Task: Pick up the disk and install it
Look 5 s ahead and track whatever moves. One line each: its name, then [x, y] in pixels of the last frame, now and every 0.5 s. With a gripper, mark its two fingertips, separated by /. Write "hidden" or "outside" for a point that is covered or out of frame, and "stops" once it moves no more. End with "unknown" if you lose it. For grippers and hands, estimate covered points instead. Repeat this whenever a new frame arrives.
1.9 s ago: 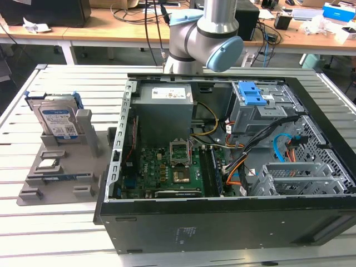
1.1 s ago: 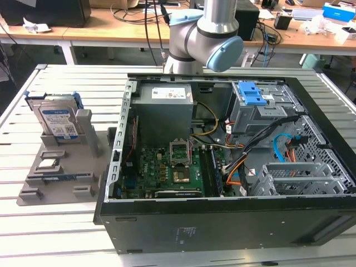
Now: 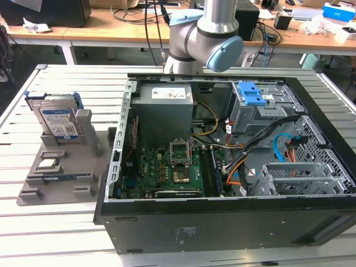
black two-finger gripper: [11, 92]/[20, 79] [12, 93]/[21, 79] [13, 93]/[22, 80] [13, 93]/[22, 80] [14, 94]/[23, 80] [15, 93]/[24, 79] [18, 89]/[27, 76] [25, 80]/[34, 67] [27, 77]/[36, 64] [28, 78]/[38, 65] [30, 79]/[39, 66]

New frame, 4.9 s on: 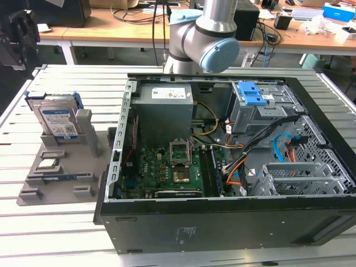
black two-finger gripper: [29, 79]/[38, 66] [30, 80]/[39, 67] [31, 81]/[40, 68] [32, 83]/[40, 70] [34, 86]/[42, 74] [35, 91]/[43, 78] [36, 96]/[44, 83] [37, 101]/[45, 87] [40, 105]/[48, 93] [43, 109]/[50, 98] [46, 113]/[52, 102]

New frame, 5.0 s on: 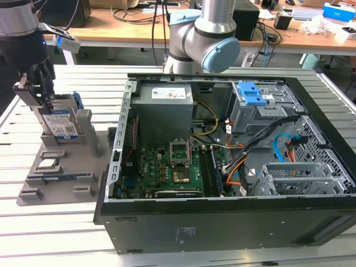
hard disk in blue caddy: [59, 118] [59, 118] [59, 118] [59, 118] [59, 118] [60, 118] [60, 117] [59, 115] [58, 112] [57, 110] [56, 107]
black two-finger gripper: [46, 113]/[52, 102] [47, 117]/[54, 105] [47, 118]/[54, 106] [48, 118]/[53, 107] [48, 116]/[52, 109] [48, 116]/[52, 109] [48, 116]/[51, 109] [47, 113]/[50, 107] [46, 110]/[49, 103] [45, 107]/[48, 100] [43, 104]/[47, 98]

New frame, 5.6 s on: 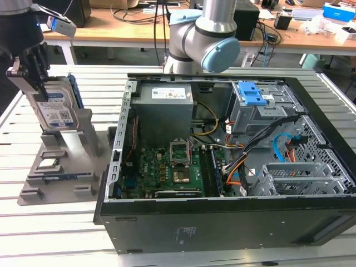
hard disk in blue caddy: [55, 104] [54, 102] [53, 99] [52, 97] [51, 94] [49, 91] [48, 87] [47, 85] [46, 82] [45, 79] [44, 76]
black two-finger gripper: [42, 101]/[45, 94] [40, 98]/[44, 91] [39, 95]/[43, 88] [38, 92]/[42, 86] [37, 89]/[41, 83] [35, 86]/[39, 80] [34, 82]/[38, 76] [32, 79]/[36, 73] [31, 76]/[34, 70] [29, 73]/[33, 67] [27, 70]/[31, 64]

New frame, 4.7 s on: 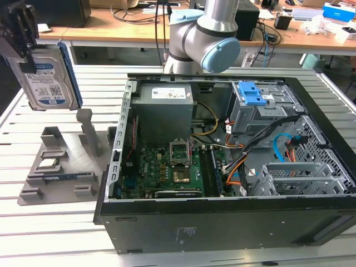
hard disk in blue caddy: [45, 78] [44, 75] [43, 72] [42, 69] [40, 66] [39, 62] [37, 57] [35, 53] [34, 49] [32, 44] [30, 38]
black two-finger gripper: [28, 72]/[32, 66] [27, 69]/[31, 63] [25, 65]/[29, 59] [24, 62]/[28, 56] [22, 58]/[26, 52] [21, 54]/[24, 48] [18, 50]/[22, 44] [16, 45]/[20, 40] [14, 41]/[18, 35] [12, 36]/[16, 30] [9, 29]/[13, 24]

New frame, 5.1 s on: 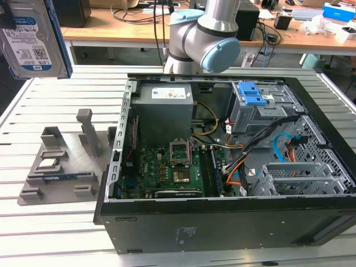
hard disk in blue caddy: [29, 37] [26, 26] [24, 20] [25, 20] [26, 19] [28, 19] [36, 19] [48, 19] [59, 19] [70, 19] [81, 19]
black two-finger gripper: [8, 28]/[13, 22] [3, 15]/[8, 9] [1, 7]/[6, 2] [2, 6]/[7, 1] [4, 6]/[8, 1] [5, 6]/[9, 1] [14, 6]/[18, 1] [27, 6]/[31, 1] [39, 7]/[43, 2] [52, 7]/[55, 2] [64, 7]/[67, 2]

